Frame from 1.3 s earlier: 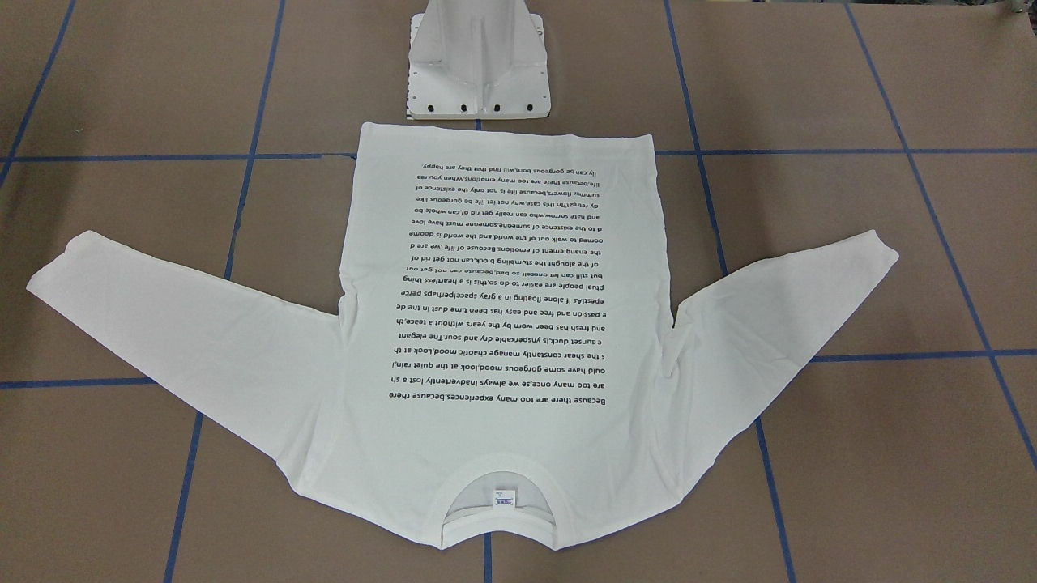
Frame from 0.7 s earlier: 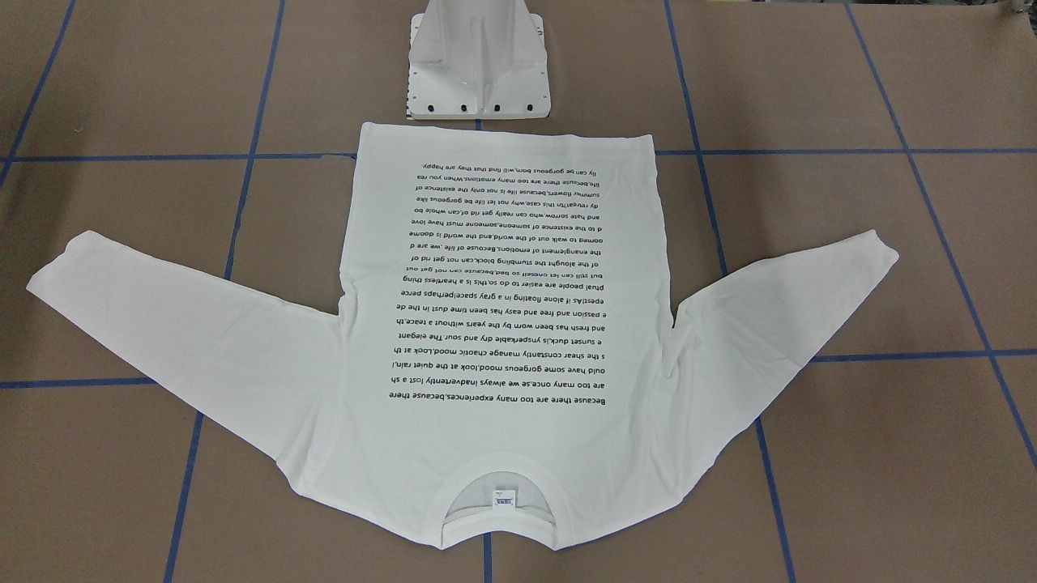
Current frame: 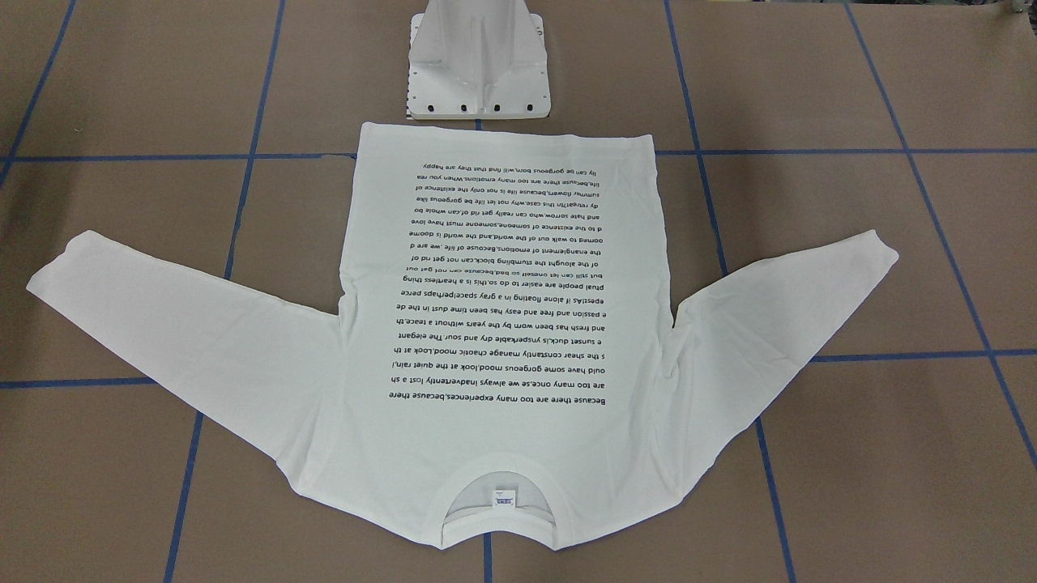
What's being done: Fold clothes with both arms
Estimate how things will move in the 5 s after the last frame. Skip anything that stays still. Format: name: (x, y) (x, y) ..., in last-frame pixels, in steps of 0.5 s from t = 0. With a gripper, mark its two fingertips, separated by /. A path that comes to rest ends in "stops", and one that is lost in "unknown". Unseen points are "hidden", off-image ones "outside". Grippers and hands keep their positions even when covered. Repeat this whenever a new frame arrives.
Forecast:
white long-sleeved shirt with black text: (491, 337) (491, 337) (491, 337) (491, 337) (491, 337) (492, 337) (493, 337) (494, 337) (507, 339) (523, 342) (530, 343)
robot's right gripper: outside outside (18, 280)/outside (63, 283)/(4, 291) (72, 280)/(17, 286) (70, 282)/(35, 286) (65, 273)/(64, 273) (105, 245)/(104, 245) (227, 250)/(225, 251) (411, 252)/(410, 252) (561, 274)/(559, 275)

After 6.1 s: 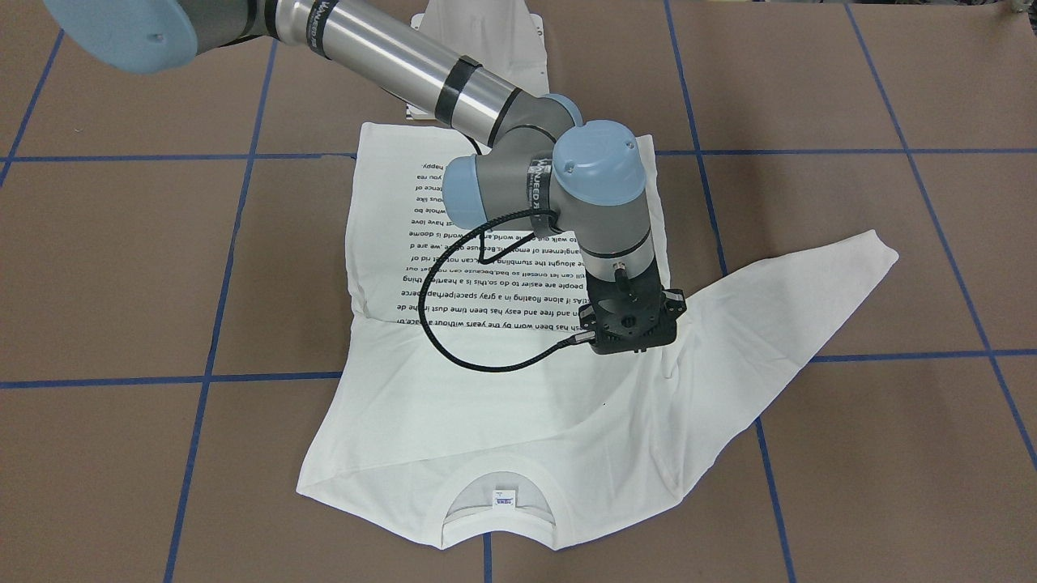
robot's left gripper: outside outside outside outside (971, 217)/(929, 225) (891, 207)/(848, 213) (897, 220)/(851, 222) (906, 236)/(862, 239) (912, 249)/(867, 252) stops
robot's right gripper: (639, 349)/(638, 349) (701, 347)/(674, 353) (736, 326)/(666, 344) (633, 306)/(560, 315) (439, 285)/(363, 294) (291, 259)/(211, 268) (254, 240)/(174, 251) stops

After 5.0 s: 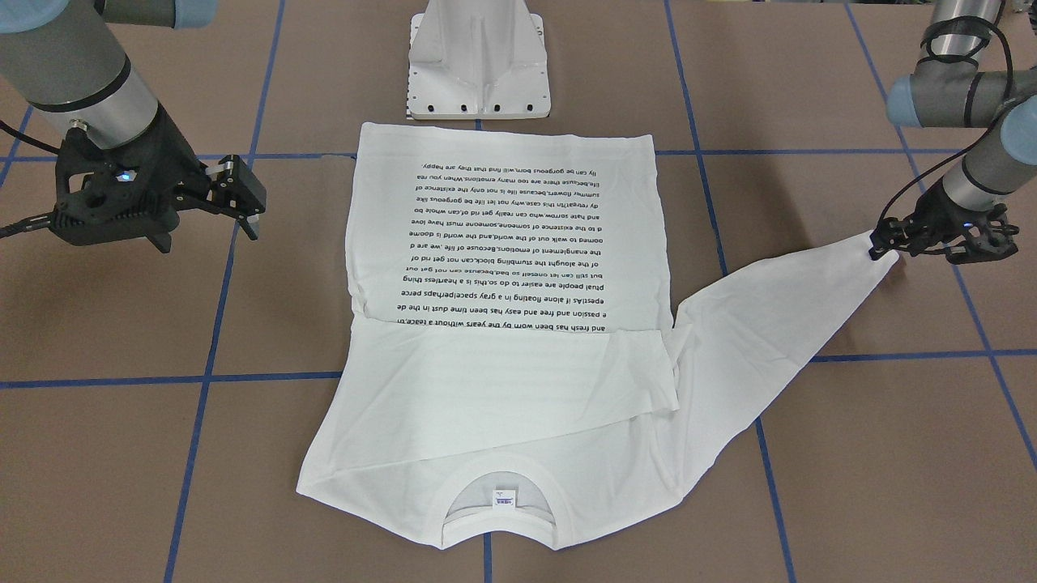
white long-sleeved shirt with black text: (531, 343) (531, 343) (531, 343) (531, 343) (531, 343) (531, 343) (528, 343) (525, 343) (518, 343) (509, 341) (502, 340)
robot's left gripper: (909, 253)/(872, 256) (904, 254)/(875, 257) (903, 254)/(876, 257) (904, 255)/(876, 258) (892, 258)/(883, 259) (884, 256)/(883, 256) (890, 260)/(890, 260) (849, 270)/(848, 270) (690, 208)/(690, 208) (506, 228)/(505, 228) (437, 307)/(436, 307)
robot's right gripper: (253, 235)/(172, 246) (253, 234)/(172, 246) (253, 232)/(172, 245) (253, 232)/(172, 245) (251, 233)/(170, 245) (248, 234)/(166, 246) (231, 230)/(149, 240) (161, 210)/(80, 215) (91, 197)/(8, 200) (78, 198)/outside (77, 202)/outside

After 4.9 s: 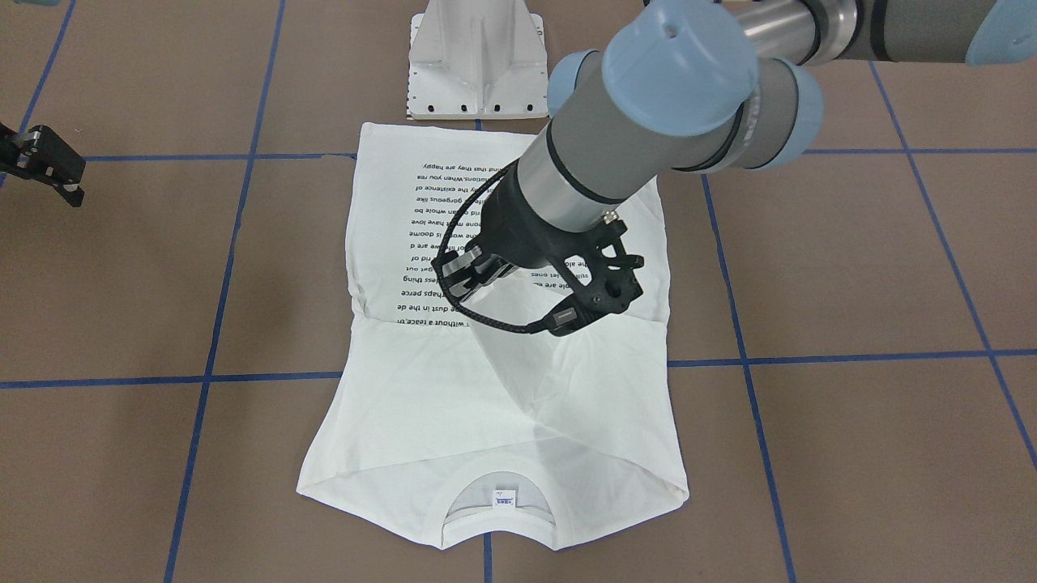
robot's left gripper: (459, 291)/(458, 292) (397, 301)/(397, 301) (368, 280)/(368, 281) (341, 285)/(328, 289) (377, 274)/(319, 287) (501, 231)/(444, 235) (615, 184)/(558, 179) (673, 169)/(618, 164) (690, 170)/(637, 164) stops
robot's right gripper: (77, 201)/outside (77, 207)/outside (82, 209)/(2, 209) (86, 212)/(5, 213) (91, 217)/(10, 220) (133, 194)/(56, 197) (225, 154)/(158, 155) (317, 131)/(260, 128) (380, 121)/(330, 116) (389, 128)/(341, 122) (387, 134)/(344, 127)

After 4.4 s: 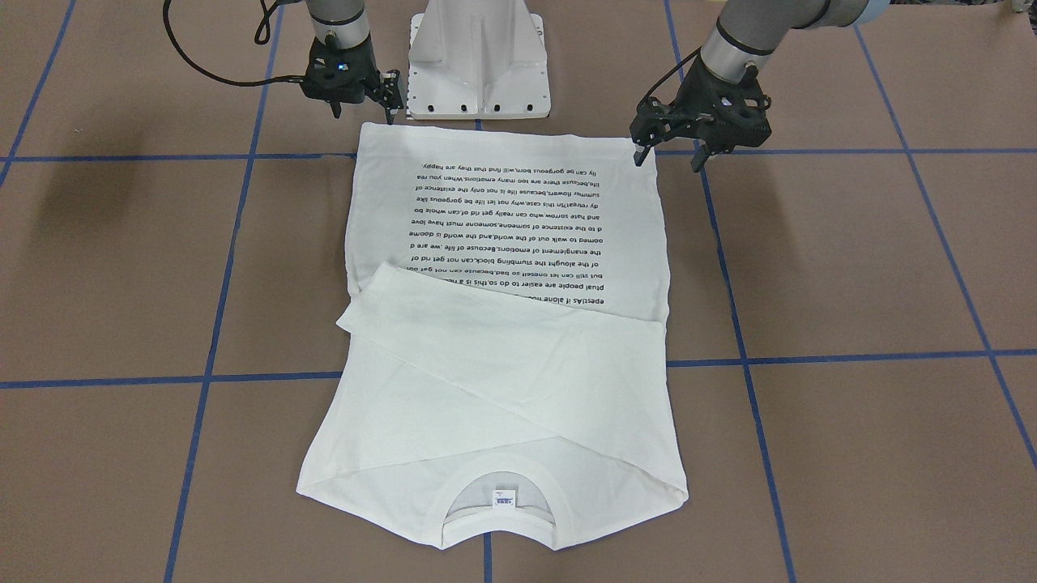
robot's left gripper: (690, 170)/(638, 164) (690, 170)/(637, 164) (688, 169)/(636, 163) (688, 169)/(635, 163) (689, 170)/(636, 164) (688, 170)/(636, 165) (666, 153)/(618, 155) (658, 142)/(614, 148) (655, 144)/(619, 151) stops
robot's right gripper: (389, 127)/(341, 120) (387, 133)/(344, 127) (384, 135)/(348, 129) (382, 139)/(352, 135) (384, 139)/(365, 137) (377, 136)/(375, 136) stops

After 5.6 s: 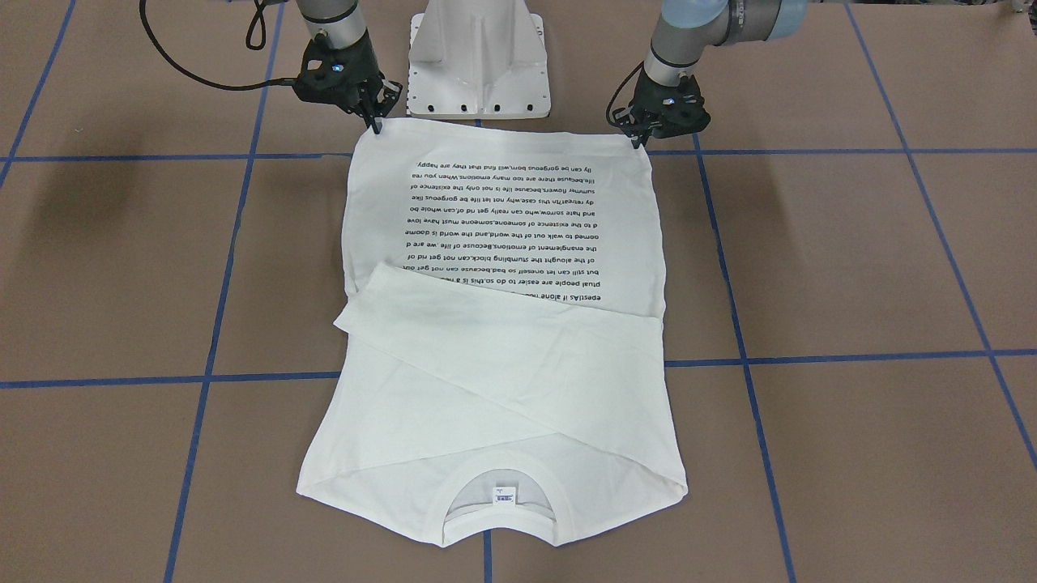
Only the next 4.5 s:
white long-sleeved shirt with black text: (499, 337) (497, 321) (495, 305) (492, 290) (486, 282) (480, 273) (476, 278) (476, 317) (477, 335) (478, 337)
robot's left gripper: (640, 145)/(632, 147) (625, 128)/(624, 128) (618, 99)/(617, 99) (619, 71)/(618, 71) (605, 34)/(603, 34) (609, 43)/(608, 43) (649, 102)/(647, 102) (646, 195)/(645, 196) (667, 307)/(665, 307) (672, 375)/(671, 375)
robot's right gripper: (377, 133)/(375, 133) (362, 142)/(360, 141) (349, 117)/(347, 117) (334, 64)/(332, 64) (317, 29)/(315, 29) (332, 65)/(330, 65) (312, 133)/(310, 133) (276, 222)/(273, 222) (283, 320)/(281, 320) (289, 396)/(286, 396)

